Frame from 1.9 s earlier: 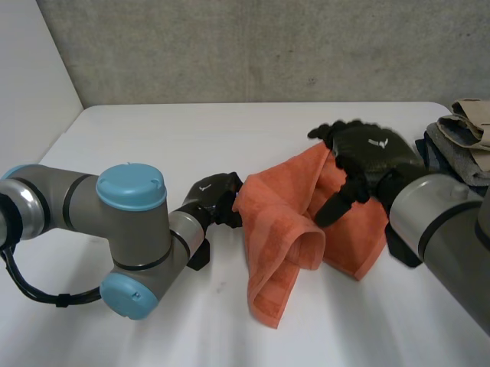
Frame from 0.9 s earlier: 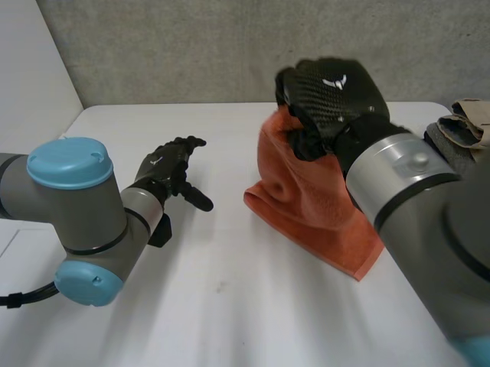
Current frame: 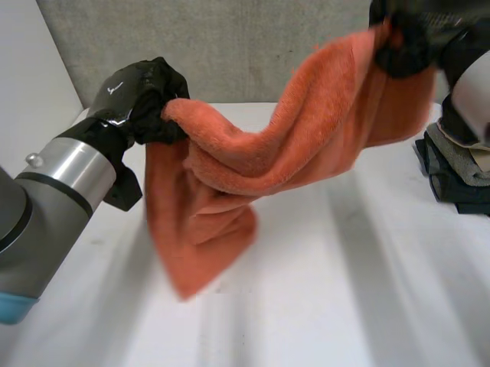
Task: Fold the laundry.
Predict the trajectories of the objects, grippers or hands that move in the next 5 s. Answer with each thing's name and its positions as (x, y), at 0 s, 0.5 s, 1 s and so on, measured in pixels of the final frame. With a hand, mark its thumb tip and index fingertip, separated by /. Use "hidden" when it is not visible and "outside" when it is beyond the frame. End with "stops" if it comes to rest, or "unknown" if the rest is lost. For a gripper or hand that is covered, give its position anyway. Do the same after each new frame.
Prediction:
orange towel: (272, 151) (256, 232) (256, 232) (256, 232) (256, 231) (249, 212) (239, 181) (228, 61) (241, 152) (245, 185) (248, 193)
left robot hand: (180, 135)/(182, 107) (236, 232)/(247, 169) (142, 218)/(158, 144) (138, 271)/(153, 212) (143, 280)/(152, 243) (122, 226)/(128, 201) (81, 151)/(88, 128) outside (138, 221)/(145, 203) (134, 229)/(144, 200) (121, 239)/(130, 209)
right robot hand: (382, 60)/(377, 31) (341, 180)/(344, 121) (382, 215)/(348, 146) (343, 255)/(318, 201) (326, 265)/(304, 218) (356, 206)/(338, 168) (410, 115)/(395, 89) outside (360, 209)/(349, 185) (367, 210)/(356, 186) (384, 226)/(367, 201)

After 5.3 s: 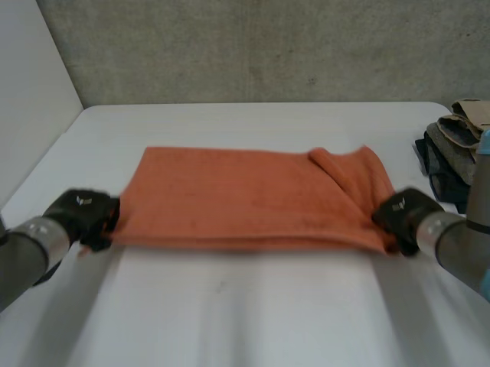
orange towel: (254, 200) (246, 195) (220, 57) (241, 178) (244, 181) (247, 184) (262, 231) (264, 233) (262, 227) (258, 229) (242, 237)
left robot hand: (106, 245)/(112, 226) (109, 255)/(122, 232) outside (125, 193)/(130, 174) (116, 208)/(121, 189) (107, 222)/(112, 205) (109, 235)/(121, 215) (127, 209)/(147, 169) (137, 212)/(157, 153) (140, 219)/(156, 151) (121, 214)/(134, 143)
right robot hand: (403, 248)/(377, 222) (404, 264)/(375, 238) outside (355, 204)/(341, 174) (376, 210)/(361, 180) (397, 215)/(380, 187) (424, 233)/(399, 205) (399, 195)/(385, 163) (410, 208)/(397, 169) (412, 248)/(393, 205) (285, 272)/(251, 233)

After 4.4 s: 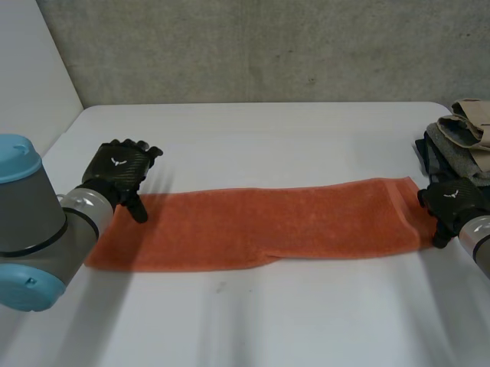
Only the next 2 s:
orange towel: (262, 227) (245, 236) (228, 244) (224, 248) (246, 249)
left robot hand: (143, 219)/(161, 153) (125, 215)/(138, 145) (106, 211)/(116, 137) (145, 254)/(164, 178) (154, 267)/(177, 191)
right robot hand: (438, 243)/(421, 199) (310, 267)/(279, 227) (182, 291)/(138, 256) (263, 266)/(228, 204) (322, 245)/(299, 198)

